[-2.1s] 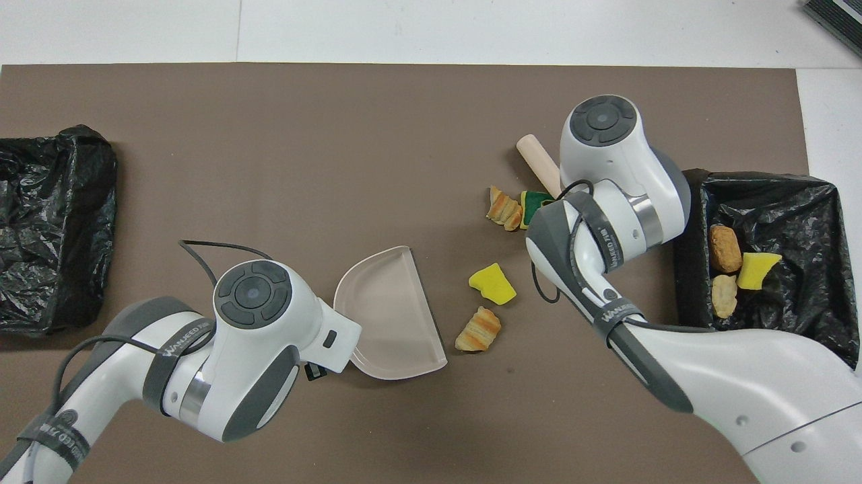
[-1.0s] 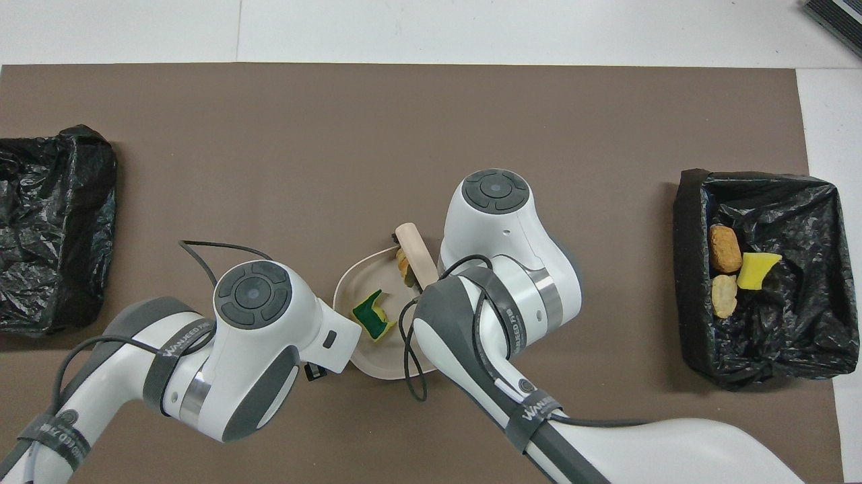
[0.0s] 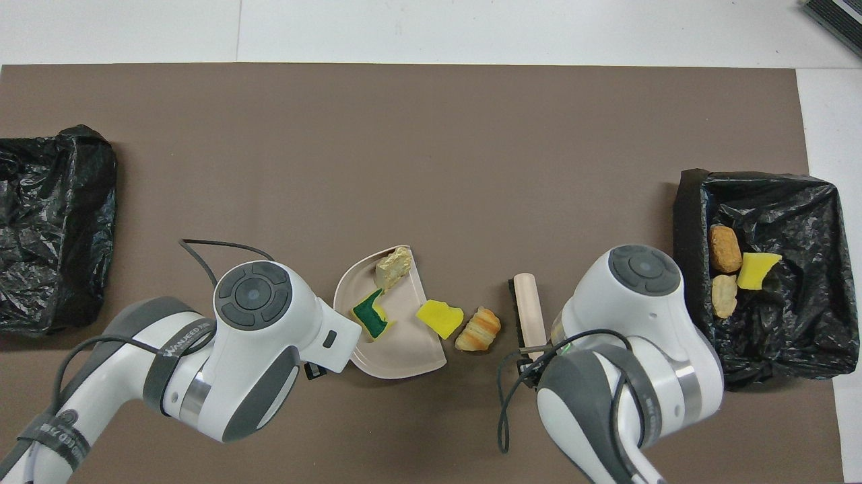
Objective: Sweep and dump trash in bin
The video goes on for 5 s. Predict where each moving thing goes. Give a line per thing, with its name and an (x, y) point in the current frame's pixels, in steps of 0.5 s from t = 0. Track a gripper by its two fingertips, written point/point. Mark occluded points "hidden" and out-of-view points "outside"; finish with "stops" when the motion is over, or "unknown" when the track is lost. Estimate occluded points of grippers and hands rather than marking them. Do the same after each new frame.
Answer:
beige dustpan: (377, 319) (377, 319) (377, 319) (377, 319) (376, 318) (361, 307) (322, 287) (215, 245) (74, 216) (7, 219) hidden
beige hand brush: (536, 352) (487, 364) (426, 364) (416, 376) (480, 374) (487, 375) (460, 388) (402, 418) (388, 418) stops
pastry piece with pale underside: (392, 268) (392, 268) (392, 268) (392, 268) (393, 266) (387, 256) (354, 237) (250, 192) (109, 162) (30, 167) hidden
green and yellow sponge piece: (372, 315) (372, 315) (354, 309) (356, 311) (364, 311) (352, 300) (312, 281) (202, 243) (59, 216) (0, 222) hidden
yellow sponge piece: (439, 317) (429, 317) (382, 314) (368, 308) (373, 296) (362, 286) (323, 265) (213, 222) (70, 196) (0, 203) hidden
striped croissant piece: (478, 329) (460, 333) (398, 334) (377, 340) (383, 337) (370, 328) (333, 310) (229, 272) (92, 246) (17, 251) hidden
robot's left gripper: (316, 346)/(311, 329) (316, 346)/(311, 329) (315, 346)/(311, 328) (315, 346)/(311, 328) (316, 345)/(311, 328) (296, 326)/(293, 308) (263, 306)/(262, 289) (144, 260)/(144, 240) outside outside outside
robot's right gripper: (552, 385)/(538, 386) (499, 400)/(485, 399) (413, 403)/(399, 401) (423, 416)/(409, 416) (499, 423)/(482, 424) (504, 419)/(487, 418) (470, 434)/(454, 435) (411, 460)/(396, 462) (397, 457)/(383, 458) (410, 457)/(375, 460) (447, 423)/(389, 426)

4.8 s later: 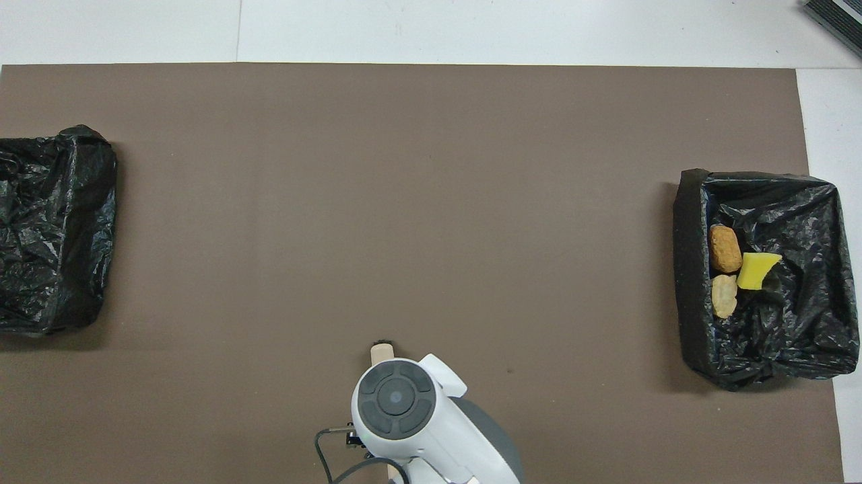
beige dustpan: hidden hidden hidden hidden (0, 230) (57, 224) (165, 226) (291, 241) (358, 227) (374, 210) (380, 208)
robot's left gripper: outside outside outside outside outside outside (94, 274)/(84, 258) (255, 299)/(237, 292) (365, 277)/(347, 276) (378, 250)/(361, 251) (384, 252)/(364, 252)
robot's right gripper: (429, 440)/(373, 442) (495, 366)/(434, 373) (608, 265)/(545, 276) (735, 231)/(671, 244) (791, 229)/(725, 234) (805, 230)/(737, 231) (823, 247)/(752, 243) (833, 250)/(760, 246) (837, 239)/(764, 234) (817, 237)/(744, 234) (810, 236)/(736, 234)

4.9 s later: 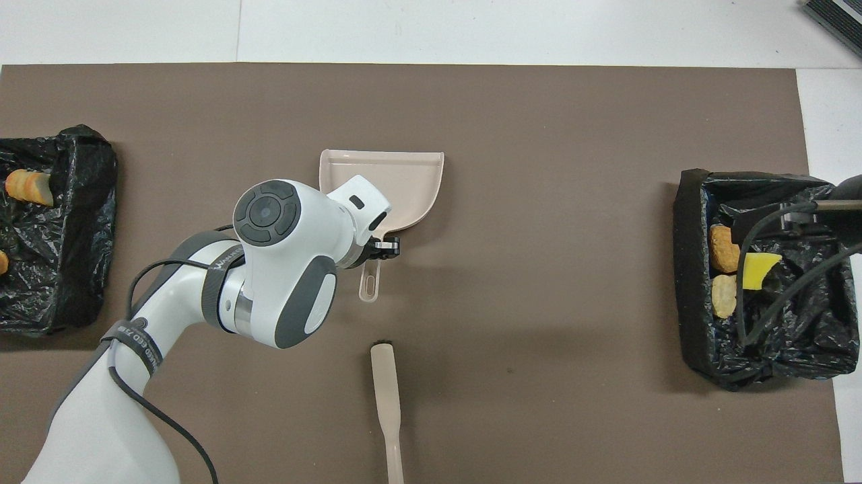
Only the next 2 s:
robot's left gripper: (382, 251)/(365, 252) (397, 244)/(348, 244) (332, 232)/(274, 235) (181, 235)/(116, 234) (75, 238)/outside

